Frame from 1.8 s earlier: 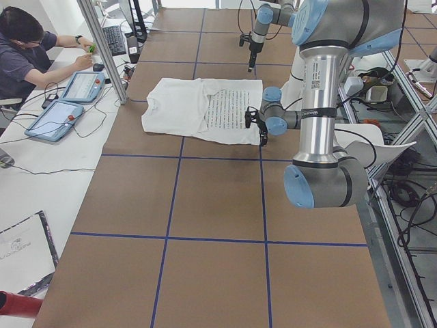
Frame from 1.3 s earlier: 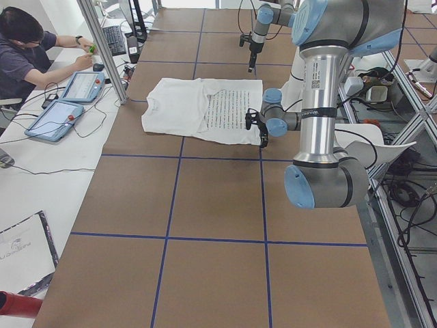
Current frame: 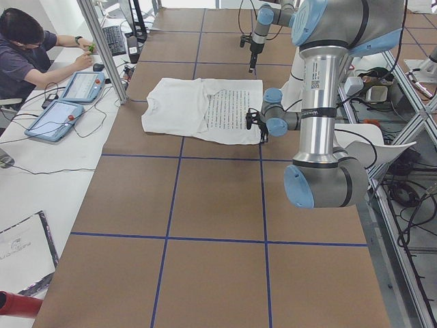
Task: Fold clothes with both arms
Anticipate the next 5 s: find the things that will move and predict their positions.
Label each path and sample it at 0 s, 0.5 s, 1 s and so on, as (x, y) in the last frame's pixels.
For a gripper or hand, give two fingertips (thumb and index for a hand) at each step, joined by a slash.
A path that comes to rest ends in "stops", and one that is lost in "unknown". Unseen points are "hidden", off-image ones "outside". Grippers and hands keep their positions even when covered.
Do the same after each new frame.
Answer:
white printed T-shirt: (203, 110) (203, 109) (203, 108) (203, 108) (203, 108) (203, 108) (204, 108) (204, 107) (206, 106) (215, 103) (210, 105)
robot's left gripper: (262, 142)/(262, 142) (263, 137)/(263, 136) (265, 133)/(265, 132) (265, 132)/(265, 132) (265, 132)/(265, 132) (265, 132)/(265, 132) (265, 131)/(265, 131) (265, 131)/(265, 131) (267, 127)/(267, 126) (276, 107)/(276, 107) (264, 88)/(264, 88)
robot's right gripper: (251, 72)/(251, 65) (253, 74)/(254, 67) (256, 78)/(257, 71) (258, 81)/(259, 74) (259, 83)/(260, 76) (260, 83)/(260, 77) (260, 84)/(261, 78) (260, 82)/(260, 81) (258, 75)/(258, 75) (262, 53)/(262, 52) (257, 44)/(257, 43)

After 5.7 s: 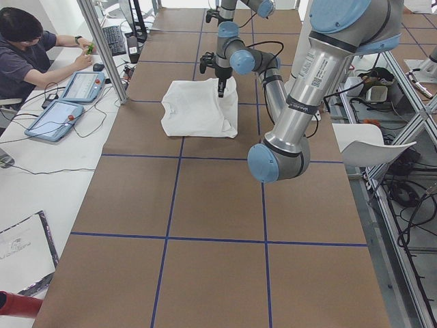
green-handled reacher tool: (90, 49) (89, 50) (88, 50) (84, 49) (81, 48) (82, 47) (83, 46) (83, 45) (79, 42) (75, 39) (70, 37)
hand on the left: (88, 49)/(93, 46) (88, 49)/(93, 47) (87, 48)/(92, 46) (84, 45)/(90, 43) (81, 43)/(87, 40) (82, 44)/(88, 42) (83, 45)/(89, 44) (83, 46)/(89, 46) (80, 46)/(87, 46) (77, 45)/(84, 45) (75, 45)/(81, 45)
robot's left gripper: (222, 96)/(222, 96) (200, 99)/(200, 99) (183, 110)/(184, 110) (172, 121)/(172, 120) (170, 126)/(170, 126) (170, 132)/(173, 125) (184, 137)/(191, 125) (212, 139)/(215, 126) (218, 138)/(219, 125) (222, 139)/(221, 127) (223, 136)/(223, 129)
robot's right gripper: (222, 50)/(222, 50) (204, 50)/(205, 49) (190, 60)/(190, 60) (183, 64)/(183, 64) (183, 66)/(183, 65) (183, 68)/(185, 63) (186, 66)/(188, 57) stops

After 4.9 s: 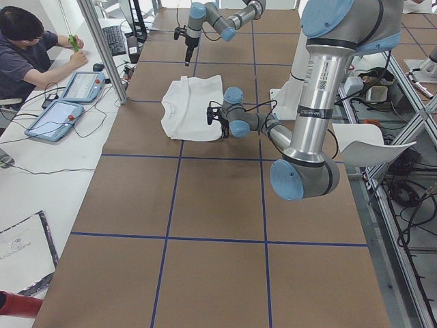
white printed T-shirt: (194, 109) (192, 114) (190, 120) (185, 125) (175, 129) (168, 133) stops
green-handled reacher tool: (72, 37) (65, 38) (58, 39) stops
robot's left gripper: (223, 137)/(223, 129) (222, 133)/(222, 132) (205, 144)/(205, 143) (167, 157)/(167, 156) (138, 154)/(138, 153) (138, 149)/(144, 141) (143, 149)/(151, 136) stops
robot's right gripper: (188, 66)/(190, 58) (188, 66)/(190, 58) (191, 69)/(193, 61) (192, 70)/(194, 62) (193, 71)/(196, 64) (196, 80)/(200, 72) (202, 92)/(209, 86) (200, 103)/(207, 97) (200, 106)/(207, 100) (202, 107)/(209, 101) (203, 107)/(209, 102)

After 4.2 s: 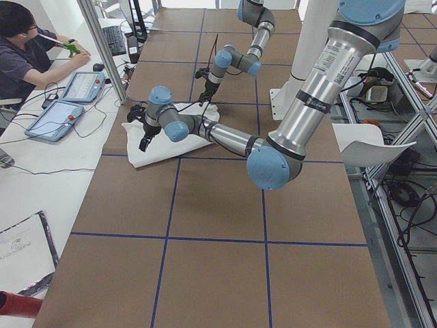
white printed T-shirt: (168, 133) (168, 133) (168, 132) (170, 130) (189, 119) (204, 109) stops
robot's left gripper: (144, 150)/(152, 137) (144, 149)/(152, 136) (144, 150)/(153, 137) (145, 151)/(153, 138) (146, 151)/(154, 137) (146, 149)/(155, 136) (149, 147)/(158, 134) (155, 145)/(163, 131) (162, 142)/(170, 128) (166, 141)/(174, 126) (166, 141)/(174, 126)
robot's right gripper: (201, 106)/(208, 101) (203, 107)/(210, 102) (204, 106)/(208, 104) (206, 101)/(207, 101) (220, 86)/(220, 85) (235, 84)/(235, 83) (239, 85)/(240, 84) (230, 82)/(233, 75) (206, 89)/(211, 79) (192, 99)/(197, 89) (190, 100)/(193, 88)

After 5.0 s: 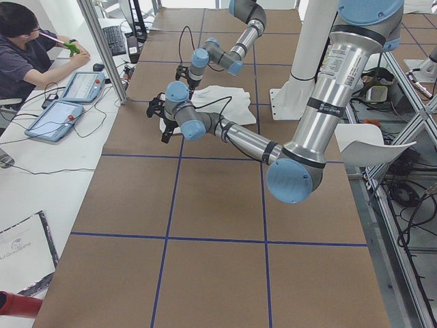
robot's right gripper: (189, 100)/(192, 88) (183, 100)/(186, 89) (179, 101)/(183, 90) (179, 101)/(183, 90) (179, 94)/(181, 82) (185, 84)/(184, 71) (185, 85)/(185, 73) (194, 98)/(196, 87) (204, 102)/(206, 90) (207, 97)/(209, 84) (214, 82)/(212, 68)

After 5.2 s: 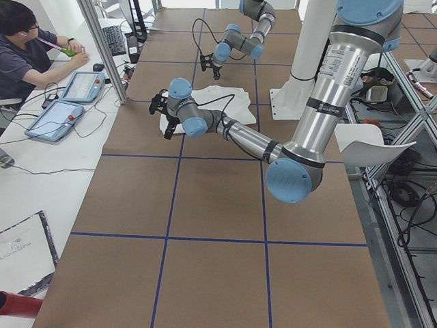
robot's left gripper: (169, 137)/(176, 122) (171, 135)/(178, 119) (181, 130)/(187, 114) (183, 130)/(189, 114) (184, 131)/(190, 115) (185, 130)/(191, 115) (203, 122)/(207, 106) (232, 121)/(232, 106) (247, 124)/(244, 111) (251, 124)/(249, 114) (253, 125)/(250, 116)
robot's right gripper: (215, 77)/(213, 63) (217, 73)/(215, 60) (223, 85)/(223, 74) (230, 94)/(230, 82) (235, 90)/(234, 78) (238, 81)/(236, 69) (236, 80)/(234, 69) stops

